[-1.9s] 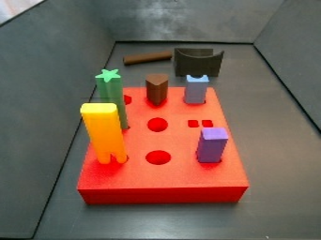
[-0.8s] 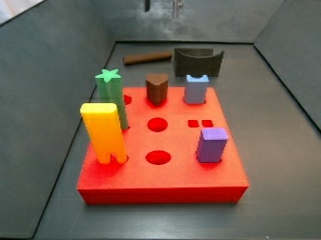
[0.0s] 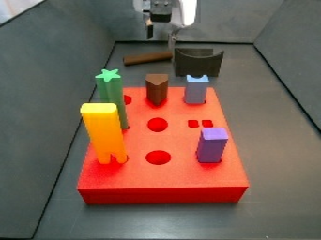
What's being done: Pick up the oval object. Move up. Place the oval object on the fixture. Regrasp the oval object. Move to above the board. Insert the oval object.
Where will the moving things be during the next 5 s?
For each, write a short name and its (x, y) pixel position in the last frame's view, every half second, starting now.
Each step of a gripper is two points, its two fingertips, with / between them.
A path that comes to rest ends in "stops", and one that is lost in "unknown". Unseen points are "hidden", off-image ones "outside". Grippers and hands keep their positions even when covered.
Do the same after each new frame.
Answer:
brown oval peg: (148, 58) (148, 58) (148, 58) (148, 58) (149, 57) (149, 57) (151, 47) (151, 35) (154, 21) (159, 9) (168, 1)
gripper: (171, 48)/(152, 40) (168, 59)/(152, 50) (166, 61)/(151, 52) (164, 65)/(150, 55) (161, 62)/(154, 58) (162, 60)/(156, 56) (164, 55)/(157, 51) (165, 40)/(158, 36) (166, 20)/(158, 16) (168, 0)/outside (186, 1)/outside

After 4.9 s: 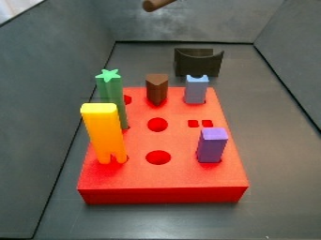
brown oval peg: (164, 1) (184, 2) (202, 3) (202, 1) (200, 1) (200, 19) (200, 40) (200, 50) stops
gripper: (183, 1)/outside (199, 1)/(184, 1) (208, 1)/(192, 2) (209, 3)/(194, 3) (208, 4)/(194, 4) (205, 30)/(191, 30) (203, 53)/(191, 53) (210, 58)/(186, 57) (216, 43)/(186, 42) (219, 20)/(188, 18) (204, 21)/(172, 19)

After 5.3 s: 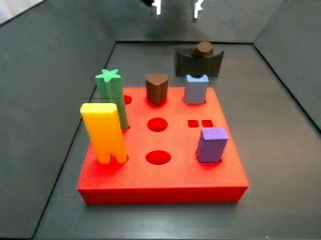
gripper: (195, 21)/(163, 18) (176, 36)/(145, 31) (171, 55)/(142, 45) (168, 58)/(147, 42) (165, 59)/(153, 38) (162, 60)/(159, 34) (165, 59)/(165, 32) (178, 59)/(179, 32) (191, 60)/(191, 32) (201, 60)/(200, 32) (206, 45)/(206, 32)

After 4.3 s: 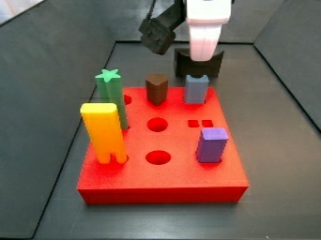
brown oval peg: hidden hidden (204, 29) (205, 21) (207, 7) (197, 2) (161, 4) (143, 8) (140, 13) (144, 17) (150, 22)
gripper: (197, 60)/(196, 32) (205, 51)/(204, 34) (209, 33)/(209, 20) (217, 8)/outside outside outside outside outside outside outside outside

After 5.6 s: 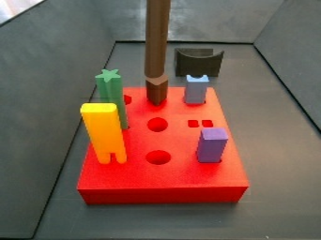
brown oval peg: (157, 28) (171, 45) (175, 62) (168, 74) (164, 91) (172, 103) (169, 105) (165, 109) (166, 111) (165, 112) (157, 115)
gripper: outside outside (204, 12)/(172, 4) (190, 39)/(171, 27) (178, 65)/(173, 50) (184, 78)/(181, 62) (181, 80)/(179, 64) (173, 85)/(173, 68) (174, 86)/(175, 68) (173, 90)/(176, 72) (155, 93)/(160, 75)

